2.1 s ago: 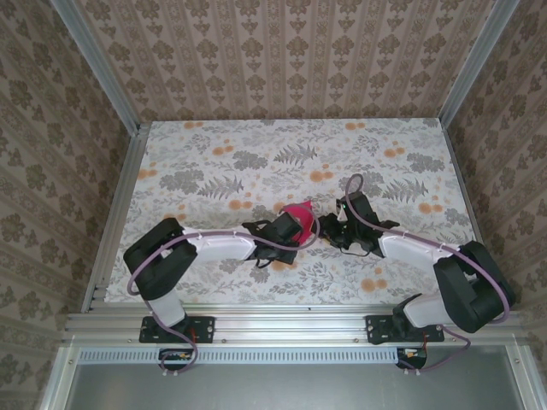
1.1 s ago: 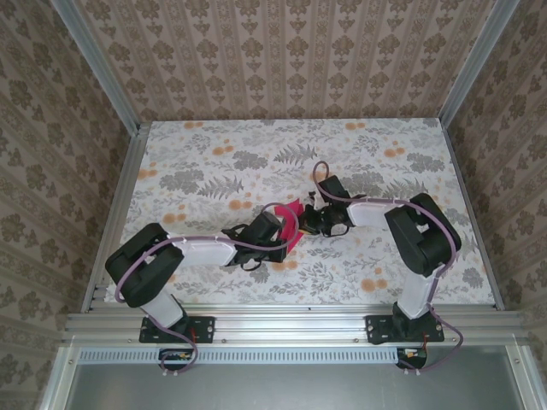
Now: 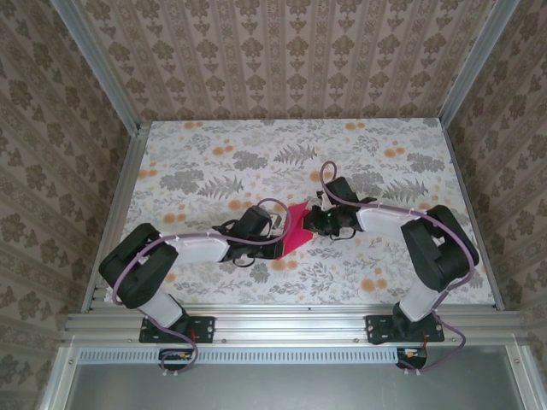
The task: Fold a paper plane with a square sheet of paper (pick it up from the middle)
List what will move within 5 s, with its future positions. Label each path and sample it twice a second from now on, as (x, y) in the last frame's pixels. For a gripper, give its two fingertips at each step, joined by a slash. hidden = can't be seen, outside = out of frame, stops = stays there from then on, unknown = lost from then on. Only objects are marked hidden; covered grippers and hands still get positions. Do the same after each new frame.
robot's left gripper: (281, 250)/(281, 250) (281, 250)/(281, 250) (282, 250)/(282, 250) (279, 251)/(281, 251) (278, 253)/(278, 253) (277, 252)/(280, 252) (278, 250)/(278, 250) (277, 252)/(277, 252) (266, 247)/(271, 246) (263, 248)/(270, 247) (271, 249)/(277, 248)
robot's right gripper: (303, 228)/(306, 229) (294, 230)/(296, 231) (287, 229)/(289, 229) (286, 229)/(288, 230) (283, 227)/(285, 228) (281, 229)/(282, 230) (280, 230)/(281, 230) stops

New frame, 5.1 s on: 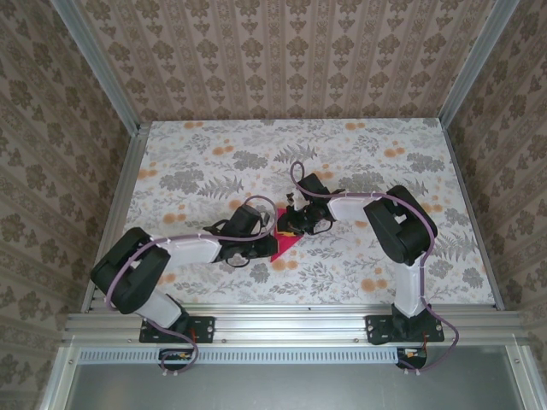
robot's left gripper: (273, 248)/(276, 248) (274, 252)/(274, 252) (274, 251)/(274, 251) (274, 252)/(274, 251) (275, 253)/(275, 253) (276, 254)/(277, 254) (272, 247)/(275, 247) (280, 250)/(283, 249) (282, 258)/(284, 257) (287, 262)/(290, 262) (270, 241)/(273, 240)

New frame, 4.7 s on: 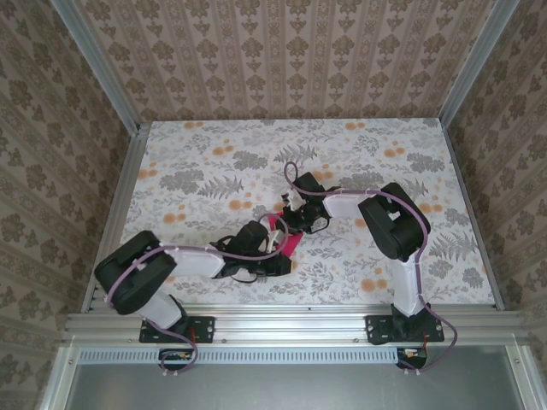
pink folded paper: (285, 233) (286, 233) (286, 233) (287, 234) (288, 236) (289, 237) (288, 237) (288, 237) (292, 238) (297, 242) (294, 246)
robot's left gripper: (289, 269)/(292, 269) (273, 241)/(275, 241) (283, 241)/(286, 240) (285, 249)/(287, 248) (285, 249)/(286, 249) (287, 252)/(287, 252) (287, 253)/(287, 253) (287, 253)/(287, 253) (288, 254)/(289, 254) (291, 259)/(292, 259) (280, 257)/(285, 257)
robot's right gripper: (277, 233)/(278, 233) (276, 233)/(277, 233) (276, 233)/(277, 233) (276, 233)/(278, 233) (281, 224)/(284, 224) (283, 232)/(283, 232) (281, 230)/(282, 231) (283, 215)/(284, 216) (293, 203)/(295, 204) (317, 211)/(319, 212) (294, 234)/(295, 235)

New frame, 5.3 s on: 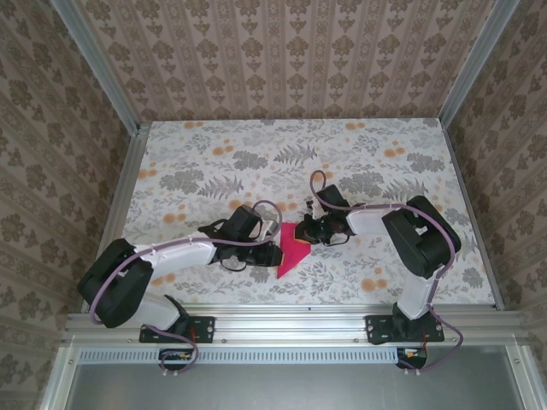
pink folded paper: (294, 245) (294, 245) (293, 248) (293, 247) (293, 246) (293, 245) (295, 243) (303, 232) (307, 228) stops
robot's left gripper: (277, 261)/(282, 261) (287, 261)/(291, 261) (290, 271)/(294, 271) (289, 280)/(293, 280) (281, 290)/(285, 290) (265, 247)/(271, 246) (258, 245)/(264, 244) (271, 233)/(278, 232) (285, 223)/(289, 223) (297, 230)/(300, 230) (299, 239)/(299, 240)
robot's right gripper: (294, 238)/(295, 239) (294, 238)/(296, 239) (294, 239)/(295, 239) (293, 238)/(294, 239) (293, 237)/(294, 237) (295, 224)/(298, 224) (287, 245)/(288, 245) (298, 233)/(299, 234) (303, 227)/(305, 228) (307, 219)/(309, 219) (307, 220)/(314, 222)

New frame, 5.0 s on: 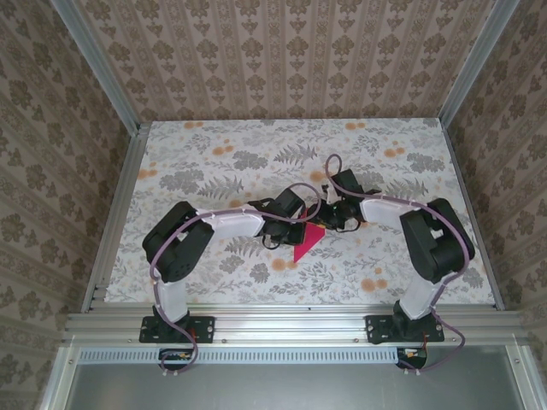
robot's right gripper: (307, 220)/(314, 223) (323, 230)/(332, 234) (324, 234)/(334, 238) (322, 231)/(331, 235) (320, 233)/(329, 238) (318, 232)/(326, 238) (315, 228)/(323, 234) (317, 225)/(326, 231) (316, 225)/(324, 229) (309, 227)/(317, 232) (304, 226)/(311, 232)

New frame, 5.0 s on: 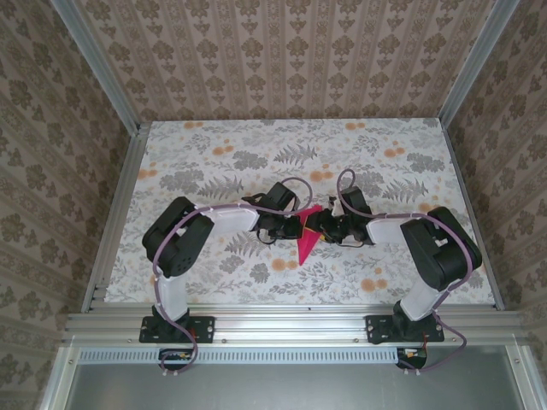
pink folded paper: (307, 231) (306, 229) (319, 208) (325, 220) (302, 239) (294, 242) stops
robot's left gripper: (296, 235)/(299, 235) (296, 235)/(299, 235) (280, 223)/(286, 222) (236, 223)/(245, 221) (222, 225)/(233, 220) (230, 232)/(242, 228) (248, 233)/(260, 231) (262, 241)/(273, 240) (270, 245)/(284, 243) (278, 249)/(292, 244) (280, 248)/(291, 243)
robot's right gripper: (304, 226)/(311, 232) (305, 228)/(306, 229) (317, 210)/(317, 210) (330, 216)/(331, 215) (293, 243)/(303, 236) (291, 234)/(307, 230) (295, 243)/(296, 243) (306, 247)/(306, 247) stops

